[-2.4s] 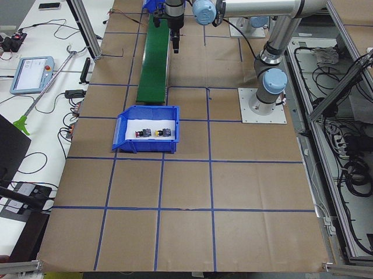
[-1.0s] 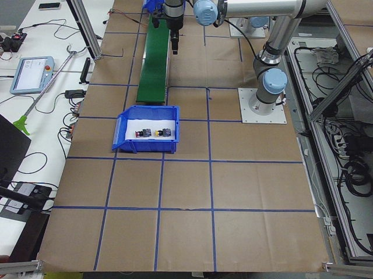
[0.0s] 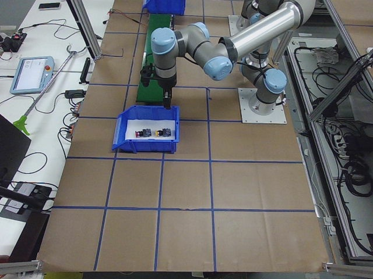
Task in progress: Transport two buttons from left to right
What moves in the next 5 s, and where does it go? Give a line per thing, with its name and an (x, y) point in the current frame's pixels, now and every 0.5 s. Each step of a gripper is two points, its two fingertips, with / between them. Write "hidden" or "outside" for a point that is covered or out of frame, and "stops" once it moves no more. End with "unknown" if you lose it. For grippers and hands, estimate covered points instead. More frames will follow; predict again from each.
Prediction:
yellow-capped push button: (163, 133) (163, 133) (163, 133) (163, 133) (162, 133) (161, 133) (159, 126) (156, 115) (154, 97) (152, 79) (151, 71)
robot's left gripper: (169, 108)/(170, 93) (163, 125)/(165, 109) (160, 133)/(161, 118) (162, 138)/(163, 124) (162, 141)/(164, 127) (161, 138)/(162, 131) (158, 133)/(159, 127) (157, 121)/(157, 114) (151, 100)/(152, 93) (150, 79)/(151, 73) (151, 74)/(152, 69)

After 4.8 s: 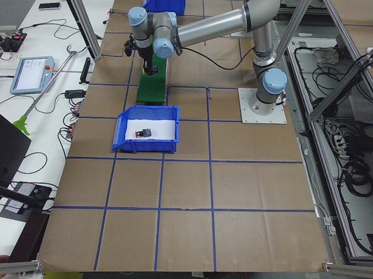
yellow-capped push button: (150, 70) (152, 71) (153, 71) (153, 71) (153, 71) (154, 68) hidden hidden hidden (154, 56) (155, 54)
robot's left gripper: (151, 75)/(151, 70) (153, 76)/(153, 71) (153, 79)/(153, 75) (149, 76)/(151, 65) (148, 65)/(150, 54) (146, 72)/(148, 59) (145, 98)/(146, 84) (141, 116)/(142, 101) (137, 124)/(139, 109) (138, 133)/(140, 118) (140, 138)/(142, 123)

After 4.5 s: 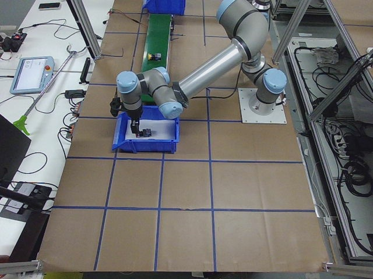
yellow-capped push button: (154, 56) (155, 54) (155, 51) (155, 49) (156, 47) hidden hidden hidden hidden hidden hidden
red-capped push button: (143, 133) (143, 134) (143, 135) (143, 135) (143, 135) (143, 127) (145, 112) (148, 96) (153, 79) (155, 69) (153, 74)
robot's left gripper: (138, 132)/(139, 118) (140, 137)/(142, 123) (143, 143)/(144, 130) (143, 143)/(143, 131) (143, 139)/(143, 133) (141, 134)/(142, 128) (145, 118)/(145, 111) (145, 102)/(146, 96) (149, 79)/(151, 73) (157, 73)/(158, 67) (154, 78)/(155, 73)
robot's right gripper: outside outside outside outside outside outside outside outside (174, 2)/outside (167, 10)/(167, 2) (158, 22)/(158, 14)

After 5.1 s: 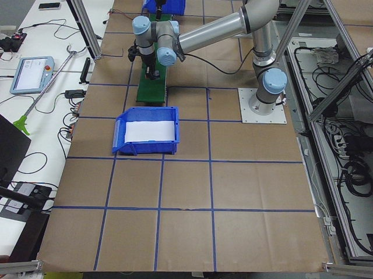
red-capped push button: (153, 74) (153, 76) (153, 78) (153, 76) (154, 73) (154, 70) (154, 67) (155, 65) (155, 62) (156, 60) (156, 57)
robot's left gripper: (153, 79)/(154, 74) (153, 84)/(154, 79) (148, 81)/(151, 70) (151, 69)/(154, 58) (166, 56)/(168, 44) (177, 53)/(178, 40) stops
robot's right gripper: (157, 23)/(157, 15) (155, 31)/(155, 23) (157, 35)/(157, 28) (159, 31)/(159, 27) (157, 9)/(158, 5) outside outside outside (171, 2)/outside (172, 4)/(171, 1) outside

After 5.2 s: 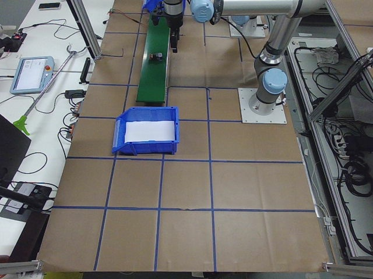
red-capped push button: (156, 56) (156, 54) (157, 52) (157, 50) (157, 47) (157, 45) (157, 43) (157, 41) (158, 39) (158, 37) (158, 35)
robot's right gripper: outside outside outside outside outside outside (168, 0)/outside (168, 2)/outside (166, 8)/(168, 0) (160, 18)/(162, 11) (159, 24)/(161, 17)

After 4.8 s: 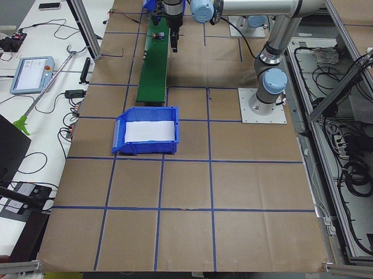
robot's right gripper: (159, 22)/(161, 15) (160, 27)/(161, 20) (161, 30)/(162, 23) (162, 34)/(163, 27) (162, 33)/(162, 29) (155, 12)/(156, 9) outside outside outside (160, 1)/outside (161, 2)/outside

